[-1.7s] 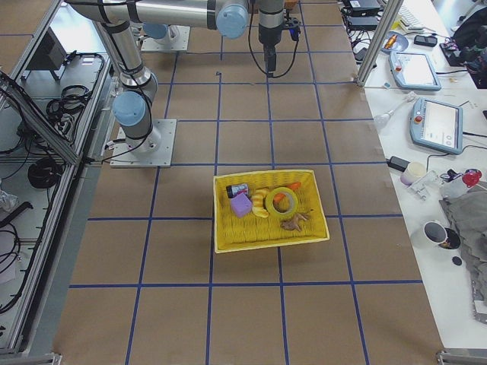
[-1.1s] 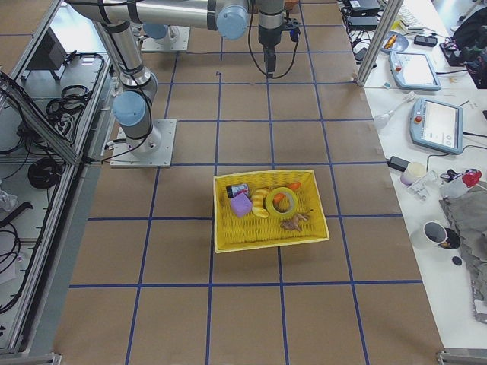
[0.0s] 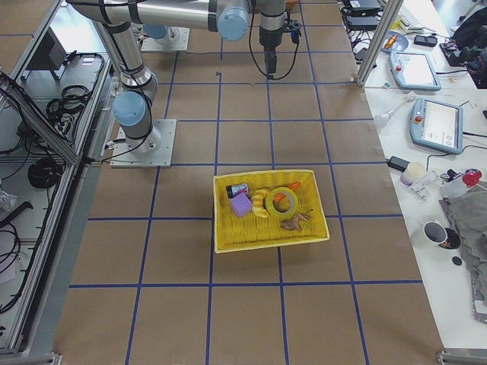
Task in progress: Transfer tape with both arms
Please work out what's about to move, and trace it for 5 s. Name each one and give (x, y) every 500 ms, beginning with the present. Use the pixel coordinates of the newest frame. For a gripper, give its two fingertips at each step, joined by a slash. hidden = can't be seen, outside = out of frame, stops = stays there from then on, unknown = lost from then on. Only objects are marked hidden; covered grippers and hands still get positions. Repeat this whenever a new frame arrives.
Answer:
robot's right gripper: (268, 63)/(270, 78) (268, 62)/(270, 78) (268, 63)/(270, 78) (268, 63)/(270, 79) (267, 64)/(269, 79) (268, 67)/(270, 82) (275, 109)/(277, 126) (280, 154)/(284, 174) (272, 174)/(277, 196) (271, 182)/(275, 202) (270, 193)/(272, 200)

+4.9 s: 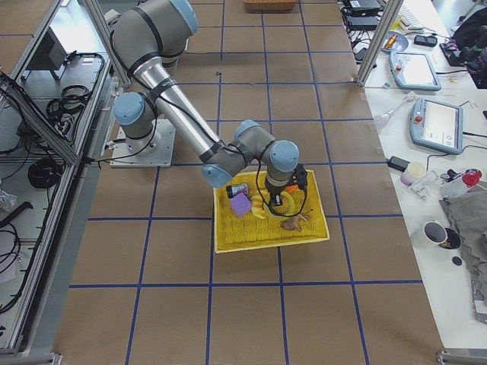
yellow tape roll: (279, 205) (282, 168) (284, 131) (284, 101) (273, 92) (261, 83) (255, 78) stops
robot's left gripper: outside outside outside outside outside outside outside outside (269, 7)/(273, 16) (265, 38)/(266, 48) (258, 57)/(260, 66)
robot's right gripper: (270, 191)/(272, 201) (273, 187)/(274, 192) (283, 136)/(284, 140) (283, 85)/(283, 88) (270, 70)/(268, 73) (262, 68)/(260, 70) (261, 66)/(257, 71) (282, 56)/(276, 69) (291, 77)/(290, 92) (286, 83)/(285, 96) (277, 74)/(277, 87)

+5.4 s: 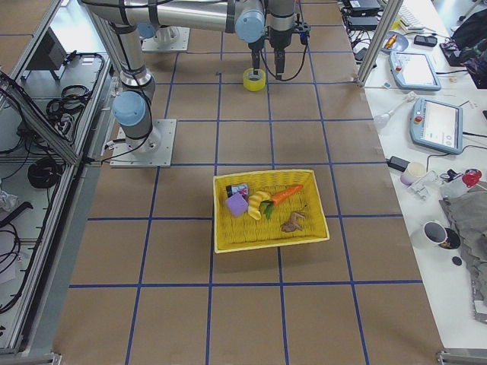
yellow tape roll: (254, 79) (253, 79) (265, 65) hidden hidden hidden hidden hidden hidden hidden hidden
robot's left gripper: (254, 65)/(256, 74) (253, 71)/(253, 75) (267, 52)/(267, 55) (279, 9)/(279, 12) outside outside outside outside outside outside outside
robot's right gripper: (278, 64)/(279, 78) (278, 62)/(280, 77) (278, 63)/(280, 77) (278, 63)/(280, 78) (277, 64)/(278, 79) (276, 65)/(278, 79) (276, 65)/(278, 79) (277, 63)/(278, 78) (275, 62)/(277, 76) (272, 54)/(274, 70) (270, 55)/(272, 70)

